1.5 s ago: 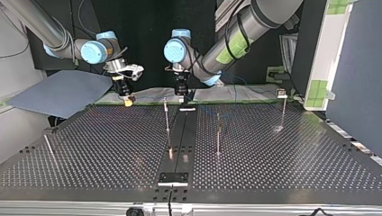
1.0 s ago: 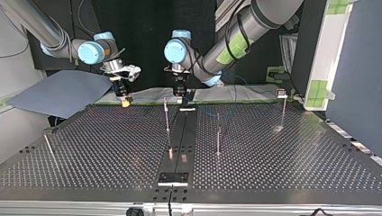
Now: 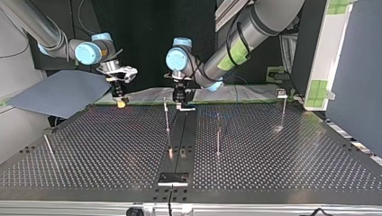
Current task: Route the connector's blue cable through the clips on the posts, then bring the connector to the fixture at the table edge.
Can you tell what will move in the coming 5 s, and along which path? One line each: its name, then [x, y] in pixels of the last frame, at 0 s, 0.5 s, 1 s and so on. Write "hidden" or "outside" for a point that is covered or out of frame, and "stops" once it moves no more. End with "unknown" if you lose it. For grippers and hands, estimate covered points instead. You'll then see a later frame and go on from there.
small dark cable connector: [125, 100] [125, 100] [125, 100] [125, 100] [124, 102] [122, 105] [120, 108] [120, 110] [120, 112] stops
robot's left gripper: [179, 108] [179, 107] [178, 105] [180, 104] [182, 108] [180, 112] [183, 117] [184, 121] [187, 123] stops
robot's right gripper: [124, 103] [122, 104] [124, 103] [124, 102] [123, 104] [120, 106] [120, 110] [119, 114] [119, 116] stops

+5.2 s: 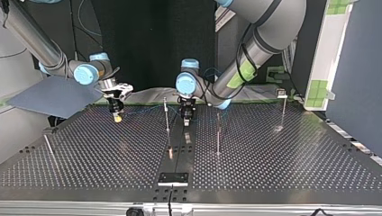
robot's left gripper: [186, 124] [186, 121] [180, 115] [176, 110] [180, 96] [178, 97] [176, 97] [174, 98] [170, 97] [168, 94] [164, 78]

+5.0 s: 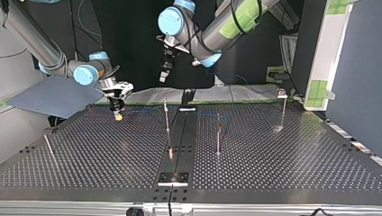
thin blue cable: [207, 104] [207, 104] [207, 104] [207, 104] [206, 104] [203, 105] [196, 106] [189, 107] [184, 106] stops
small dark cable connector: [122, 113] [122, 112] [122, 112] [121, 112] [119, 113] [110, 117] [93, 122] [73, 125] [61, 122] [62, 119] [64, 116]
robot's left gripper: [164, 78] [173, 69] [183, 61] [193, 51] [199, 42] [202, 33] [201, 36] [205, 38] [205, 37] [210, 38] [208, 43]
robot's right gripper: [121, 115] [121, 115] [122, 115] [120, 115] [119, 116] [109, 119] [94, 123] [70, 130] [60, 125] [61, 123] [64, 119]

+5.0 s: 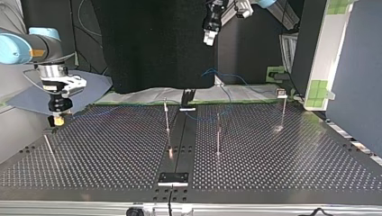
thin blue cable: [185, 106] [180, 105] [177, 104] [177, 103] [178, 104] stops
small dark cable connector: [64, 116] [49, 116] [40, 116] [43, 114] [46, 116] [50, 121] [53, 123] stops
robot's left gripper: [208, 43] [213, 45] [210, 48] stops
robot's right gripper: [64, 119] [48, 121] [40, 119] [41, 116] [43, 119] [47, 124] [52, 126] stops

